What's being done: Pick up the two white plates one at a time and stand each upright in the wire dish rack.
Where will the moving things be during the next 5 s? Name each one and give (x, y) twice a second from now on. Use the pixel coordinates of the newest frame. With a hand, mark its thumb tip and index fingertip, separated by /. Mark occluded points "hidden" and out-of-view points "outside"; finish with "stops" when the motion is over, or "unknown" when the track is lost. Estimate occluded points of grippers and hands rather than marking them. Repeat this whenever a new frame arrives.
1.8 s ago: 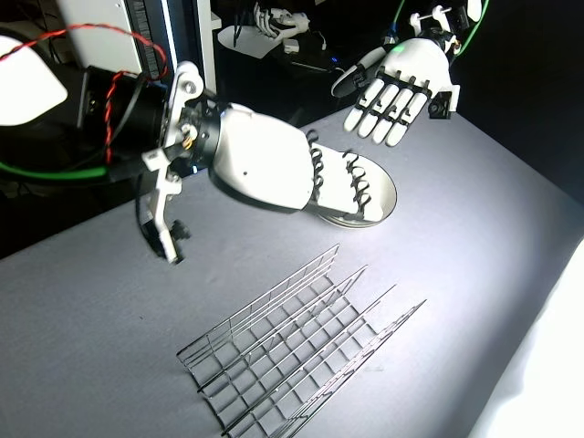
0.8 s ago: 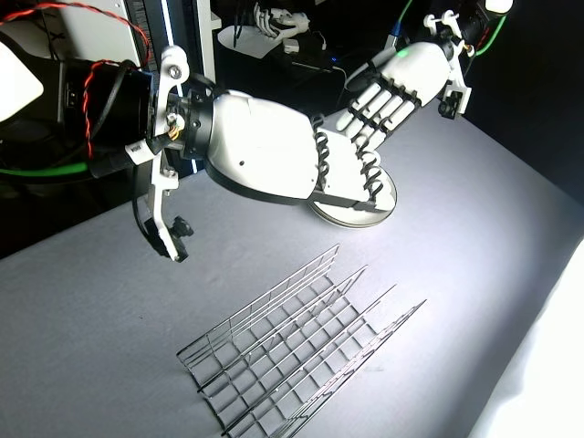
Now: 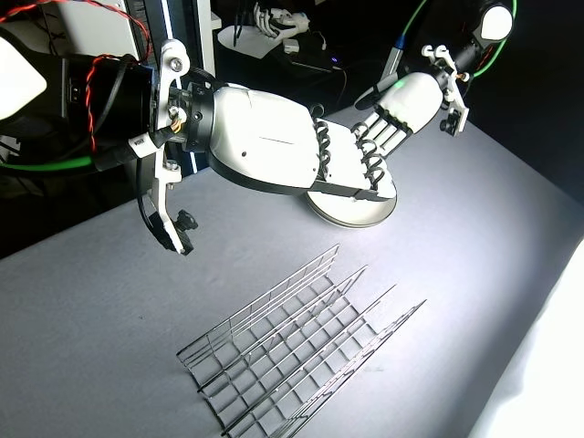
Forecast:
white plate with dark rim: (350, 189) (350, 189) (350, 189) (350, 188) (346, 188) (341, 190) (337, 193) stops
left robot hand: (297, 155)/(376, 151) (288, 158)/(367, 154) (278, 164)/(352, 155) (267, 169)/(351, 156) (256, 192)/(343, 158) (248, 216)/(335, 162) (251, 218)/(333, 168) (260, 220)/(335, 175) (271, 223)/(334, 181) (294, 204)/(338, 179) (297, 203)/(339, 179)
right robot hand: (357, 107)/(349, 146) (361, 120)/(351, 161) (369, 126)/(352, 173) (367, 127)/(350, 173) (357, 131)/(342, 178) (346, 136)/(333, 184) (340, 140)/(326, 188) (337, 143)/(325, 189) (337, 143)/(325, 189) (339, 143)/(326, 189) (342, 143)/(329, 189)

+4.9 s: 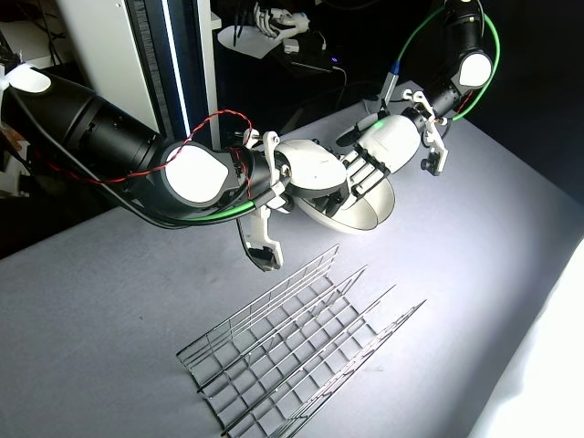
white plate with dark rim: (336, 193) (339, 194) (342, 186) (347, 182) (357, 178) (372, 163) (383, 156) (397, 164) (401, 169) (401, 173) (404, 183)
left robot hand: (296, 203)/(338, 179) (302, 203)/(343, 178) (319, 188)/(356, 164) (325, 175)/(362, 155) (336, 164)/(374, 149) (352, 148)/(393, 133) (362, 142)/(405, 128) (375, 150)/(419, 136) (377, 155)/(423, 143) (377, 159)/(424, 148) (380, 168)/(428, 157)
right robot hand: (339, 143)/(326, 189) (354, 140)/(343, 189) (379, 123)/(381, 174) (395, 111)/(408, 162) (384, 112)/(393, 166) (404, 112)/(417, 172) (421, 107)/(433, 165) (421, 102)/(432, 160) (418, 101)/(430, 158) (413, 103)/(427, 158) (411, 105)/(427, 159)

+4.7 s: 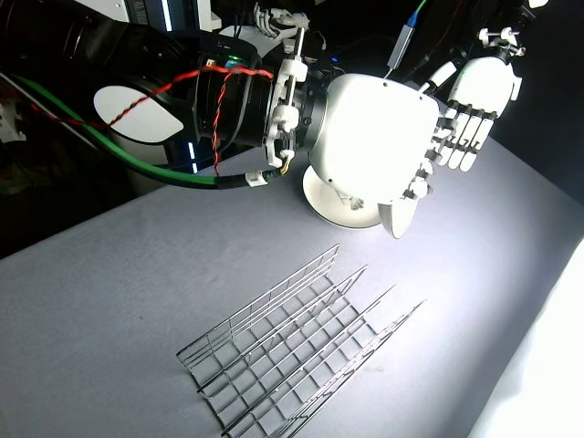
white plate with dark rim: (404, 174) (404, 189) (390, 214) (362, 247) (335, 281) (309, 316) (294, 340) (287, 353) (279, 360) (283, 369) (285, 370)
left robot hand: (380, 160)/(428, 149) (380, 173)/(429, 162) (367, 193)/(419, 186) (343, 217)/(398, 222) (317, 242)/(371, 257) (293, 268)/(343, 290) (280, 290)/(324, 313) (274, 309)/(308, 328) (264, 322)/(295, 339) (276, 322)/(343, 377) (293, 221)/(427, 273)
right robot hand: (412, 103)/(427, 158) (410, 106)/(426, 159) (408, 108)/(426, 161) (406, 110)/(425, 163) (401, 114)/(419, 166) (392, 117)/(409, 170) (380, 119)/(393, 173) (366, 120)/(375, 174) (359, 120)/(365, 173) stops

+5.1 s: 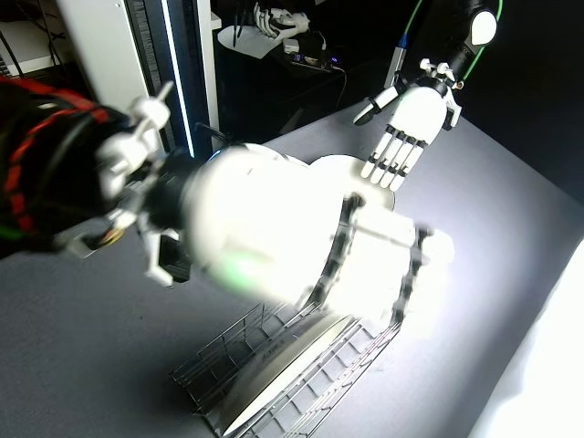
white plate with dark rim: (349, 192) (362, 191) (367, 190) (368, 190) (368, 191) (367, 193) (369, 191) (370, 189) (369, 188) (365, 182) (362, 176)
left robot hand: (297, 196)/(445, 245) (306, 206)/(411, 179) (309, 207)/(386, 159) (309, 206)/(373, 170) (309, 216)/(368, 183) (328, 224)/(380, 188) (346, 223)/(394, 186) (346, 219)/(395, 183) (345, 213)/(392, 181) (343, 192)/(387, 168) (342, 172)/(382, 155)
right robot hand: (356, 123)/(363, 176) (351, 122)/(359, 172) (349, 122)/(357, 171) (349, 122)/(357, 171) (349, 122)/(356, 172) (349, 123)/(355, 172) (349, 123)/(356, 171) (349, 123)/(357, 171) (351, 122)/(360, 170) (364, 115)/(374, 167) (377, 108)/(388, 164)

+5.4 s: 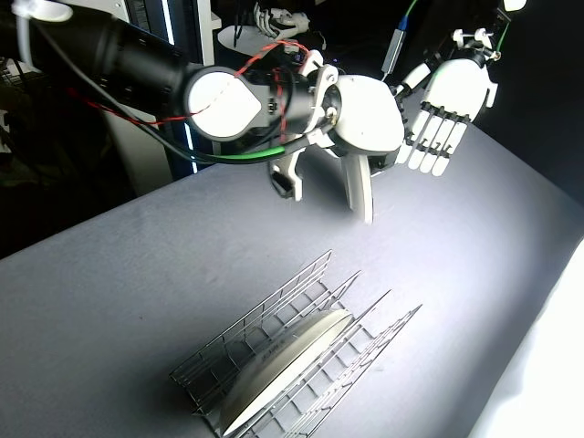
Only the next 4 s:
white plate with dark rim: (285, 370) (285, 370) (285, 370) (285, 370) (285, 370) (285, 370) (283, 370) (277, 376) (271, 382)
white plate with dark rim: (359, 171) (374, 168) (386, 169) (376, 192) (341, 224) (322, 263) (317, 276) (315, 278) (312, 279)
left robot hand: (341, 155)/(378, 144) (354, 152)/(394, 141) (365, 152)/(409, 142) (356, 169)/(407, 160) (323, 197)/(373, 197) (307, 232)/(356, 242) (301, 244)/(352, 254) (299, 231)/(380, 237) (297, 219)/(407, 220)
right robot hand: (388, 103)/(399, 162) (396, 106)/(411, 162) (403, 109)/(421, 161) (401, 109)/(421, 161) (398, 110)/(418, 162) stops

